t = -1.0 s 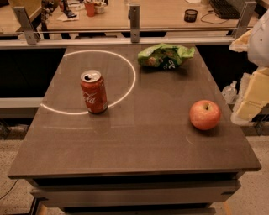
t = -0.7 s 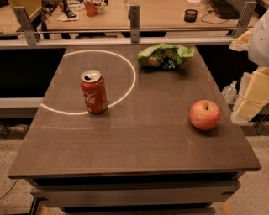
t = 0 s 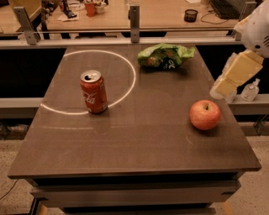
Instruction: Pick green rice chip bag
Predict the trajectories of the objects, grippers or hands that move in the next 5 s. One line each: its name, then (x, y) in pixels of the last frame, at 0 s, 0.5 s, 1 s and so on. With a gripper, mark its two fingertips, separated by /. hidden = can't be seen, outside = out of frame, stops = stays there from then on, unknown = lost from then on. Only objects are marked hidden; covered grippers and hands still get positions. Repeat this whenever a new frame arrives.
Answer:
green rice chip bag: (166, 56) (166, 56) (166, 56) (166, 56) (166, 56) (166, 56) (164, 56) (163, 55) (161, 55) (158, 56) (159, 51)
robot gripper: (215, 95)/(223, 76) (203, 76)/(209, 66) (195, 63)/(200, 55) (190, 59)/(193, 51) (186, 59)/(188, 52) (172, 65)/(176, 55) (166, 69)/(170, 56) (164, 72)/(167, 55) (163, 68)/(166, 56) (166, 64)/(167, 59) (167, 58)/(168, 54)

